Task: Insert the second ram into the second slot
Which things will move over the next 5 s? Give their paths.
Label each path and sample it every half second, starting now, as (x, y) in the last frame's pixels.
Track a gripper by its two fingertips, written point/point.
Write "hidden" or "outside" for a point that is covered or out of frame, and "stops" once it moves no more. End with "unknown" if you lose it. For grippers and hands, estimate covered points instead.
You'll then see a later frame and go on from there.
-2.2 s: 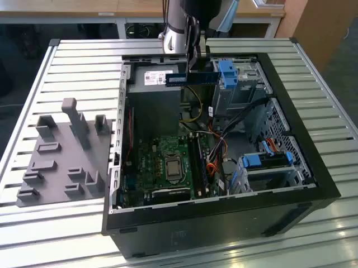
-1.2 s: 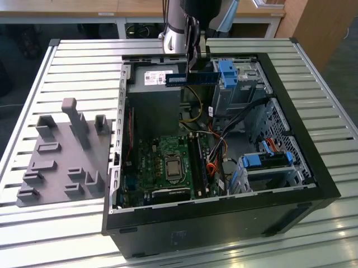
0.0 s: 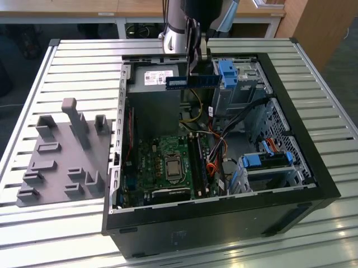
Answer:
blue RAM stick: (194, 82) (194, 83) (194, 85) (194, 86) (195, 87) (195, 89) (195, 90) (196, 94) (197, 98) (198, 102) (199, 104)
gripper: (188, 101)/(188, 102) (188, 101)/(188, 103) (188, 103)/(189, 104) (188, 104)/(189, 105) (189, 104)/(189, 106) (189, 106)/(189, 107) (189, 107)/(189, 109) (190, 111)/(190, 112) (191, 114)/(192, 116) (193, 117)/(193, 119) (193, 120)/(194, 122)

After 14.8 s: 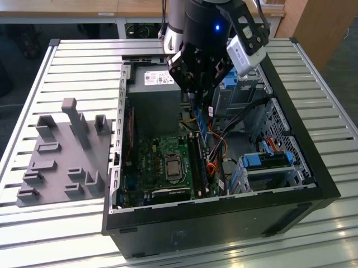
blue RAM stick: (198, 112) (197, 113) (197, 113) (196, 114) (196, 116) (196, 118) (196, 120) (196, 122) (196, 124) (196, 126) (195, 127)
gripper: (194, 122)/(192, 122) (194, 122)/(192, 122) (194, 122)/(192, 122) (194, 124)/(192, 124) (194, 125)/(192, 125) (194, 126)/(192, 126) (193, 128)/(191, 128) (193, 130)/(191, 130) (193, 132)/(191, 132) stops

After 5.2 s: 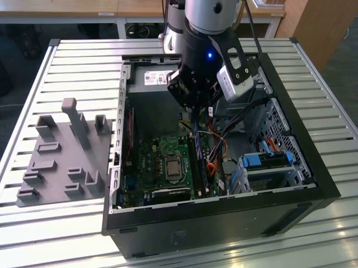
blue RAM stick: (195, 128) (195, 129) (195, 130) (195, 131) (195, 132) (195, 133) (195, 134) (195, 135) stops
gripper: (192, 135)/(190, 135) (192, 136)/(190, 136) (192, 137)/(190, 137) (192, 138)/(190, 138) (192, 139)/(190, 139) (192, 140)/(190, 140) (191, 141)/(190, 141) (191, 141)/(189, 141) stops

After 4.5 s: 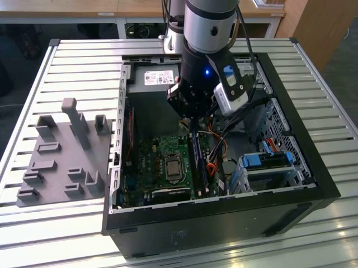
blue RAM stick: (195, 137) (195, 138) (194, 138) (194, 139) (194, 140) (194, 140) (194, 141) (194, 142) (194, 143) stops

